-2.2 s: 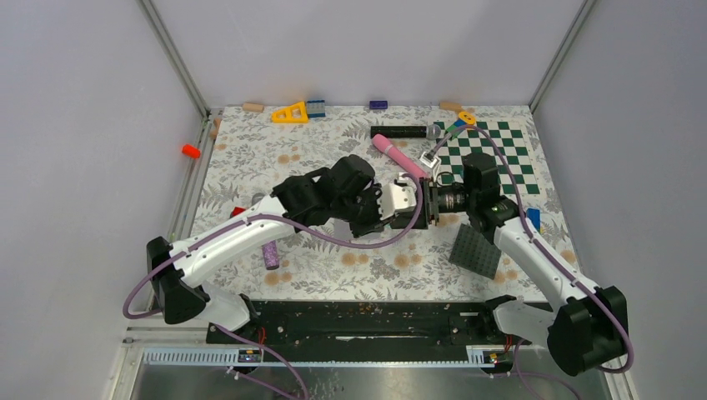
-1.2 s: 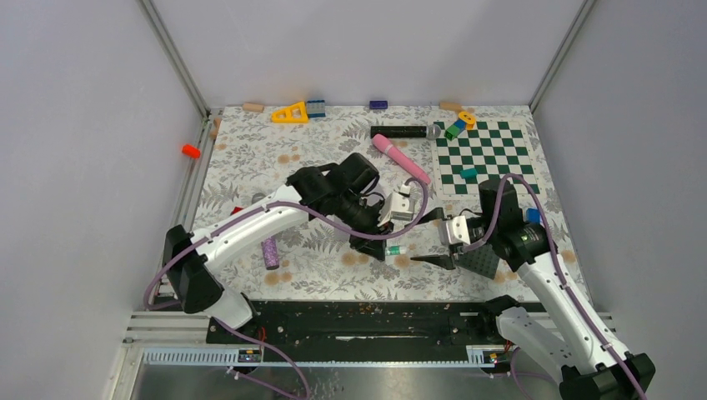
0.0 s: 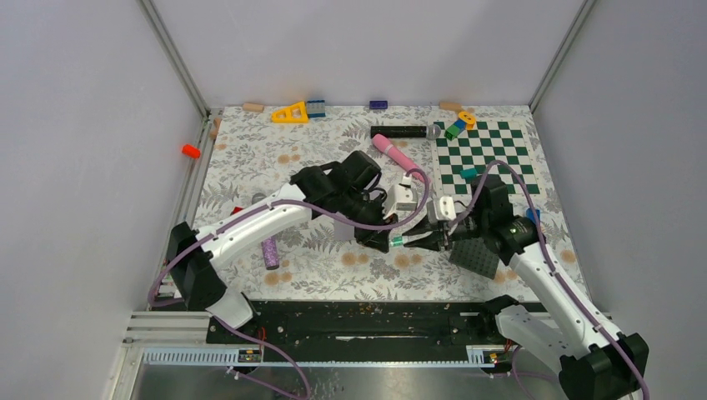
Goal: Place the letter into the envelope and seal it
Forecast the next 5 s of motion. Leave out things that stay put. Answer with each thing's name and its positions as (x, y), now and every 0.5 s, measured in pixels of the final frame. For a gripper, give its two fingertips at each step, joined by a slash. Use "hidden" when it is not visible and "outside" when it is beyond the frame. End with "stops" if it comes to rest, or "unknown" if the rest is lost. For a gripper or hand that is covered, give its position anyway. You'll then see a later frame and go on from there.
green and white glue stick: (398, 241) (392, 231) (395, 227) (394, 245) (396, 253) (398, 253) (398, 252) (393, 238) (393, 226) (394, 236) (398, 256)
robot's left gripper: (388, 243)/(389, 249) (380, 234)/(381, 240) (388, 228)/(389, 234) (388, 250)/(388, 255) (391, 258)/(390, 263) (391, 258)/(390, 263) (391, 257)/(390, 261) (384, 241)/(385, 247) (382, 228)/(383, 234) (387, 237)/(387, 243) (391, 258)/(391, 264)
robot's right gripper: (403, 244)/(402, 237) (392, 230)/(393, 227) (398, 243)/(397, 223) (412, 258)/(406, 224) (411, 265)/(406, 243) (409, 261)/(405, 247) (406, 257)/(404, 249) (400, 243)/(399, 237) (391, 230)/(392, 226) (407, 257)/(405, 227) (413, 261)/(408, 233)

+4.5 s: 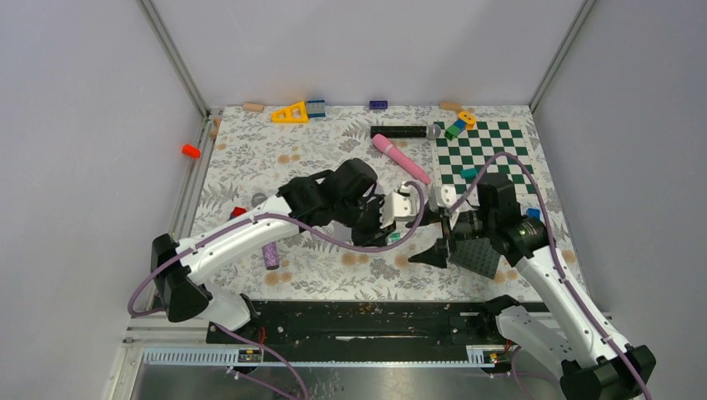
green and white glue stick: (394, 236) (399, 257) (397, 247) (397, 245) (394, 238) (393, 228) (394, 227) (394, 225) (394, 225) (393, 225) (389, 220)
robot's left gripper: (387, 239)/(387, 245) (391, 259)/(390, 264) (389, 250)/(389, 255) (391, 251)/(390, 256) (386, 241)/(387, 247) (384, 231)/(385, 237) (387, 229)/(388, 235) (387, 228)/(388, 234) (387, 229)/(388, 235) (388, 230)/(388, 235) (383, 214)/(389, 244)
robot's right gripper: (408, 258)/(406, 227) (414, 261)/(408, 234) (412, 261)/(407, 238) (408, 252)/(405, 242) (402, 241)/(401, 234) (393, 226)/(395, 223) stops

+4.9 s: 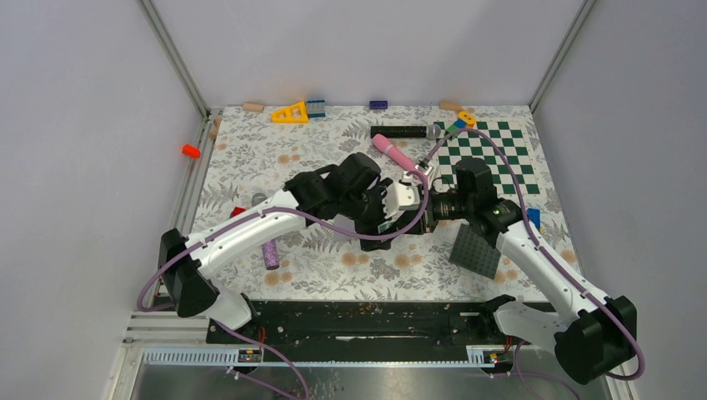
green and white glue stick: (390, 224) (387, 207) (383, 196) (364, 184) hidden hidden hidden hidden hidden hidden hidden
grey-lilac envelope: (359, 208) (359, 208) (359, 208) (359, 208) (359, 208) (359, 208) (357, 209) (355, 211) (349, 214) stops
robot's left gripper: (385, 217)/(390, 246) (336, 157)/(358, 176) (332, 178)/(339, 178) (337, 188)/(338, 188) (339, 190)/(339, 190) (339, 193)/(339, 193) (339, 193)/(339, 193) (339, 193)/(339, 192) (339, 192)/(340, 192) (337, 193)/(341, 191) (335, 196)/(342, 195)
robot's right gripper: (390, 229)/(392, 227) (395, 209)/(398, 206) (383, 199)/(387, 194) (360, 183)/(363, 178) (360, 190)/(363, 185) (360, 198)/(363, 194) (361, 193)/(364, 189) (359, 196)/(362, 192) (353, 204)/(356, 200) (356, 201)/(360, 198) (361, 197)/(365, 194)

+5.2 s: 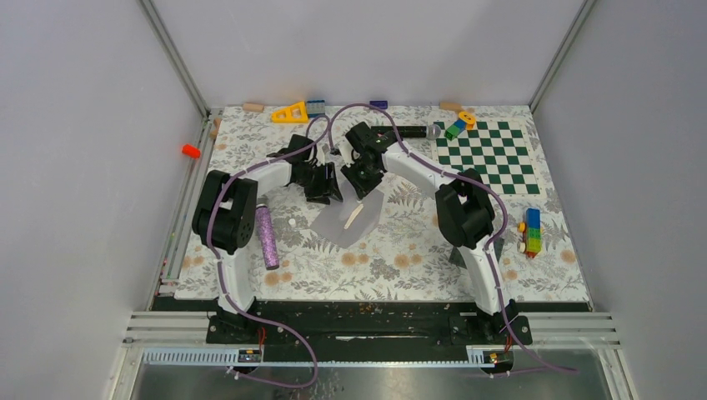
green and white glue stick: hidden hidden (361, 194) hidden hidden hidden hidden (353, 200) (353, 203) (353, 206) (355, 208)
robot's right gripper: (362, 197)/(365, 193) (364, 195)/(368, 192) (361, 196)/(365, 193) (354, 204)/(358, 202) (354, 204)/(358, 202) (358, 201)/(363, 198) (365, 198)/(369, 195) (364, 196)/(368, 193) (351, 207)/(356, 205) (354, 205)/(359, 202) (357, 208)/(362, 205)

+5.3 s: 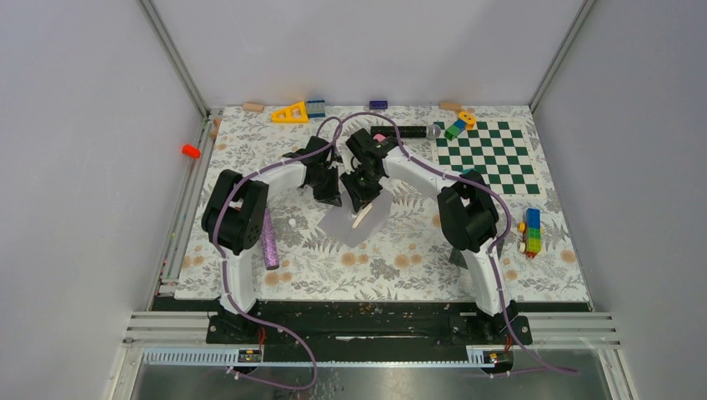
grey-lilac envelope: (356, 214) (356, 216) (356, 216) (357, 212) (359, 206) (360, 200) (361, 197) (361, 196) (360, 196) (359, 196) (354, 195)
robot's left gripper: (340, 204)/(341, 204) (341, 204)/(341, 204) (341, 204)/(341, 204) (341, 203)/(341, 203) (342, 202)/(342, 201) (343, 201)/(343, 201) (343, 201)/(343, 201) (343, 201)/(343, 201) (346, 199)/(348, 199) (345, 197)/(346, 197) (338, 195)/(349, 192)
robot's right gripper: (357, 211)/(361, 208) (348, 213)/(352, 212) (349, 216)/(353, 213) (354, 213)/(358, 210) (360, 206)/(364, 203) (361, 201)/(365, 198) (359, 195)/(364, 193) stops

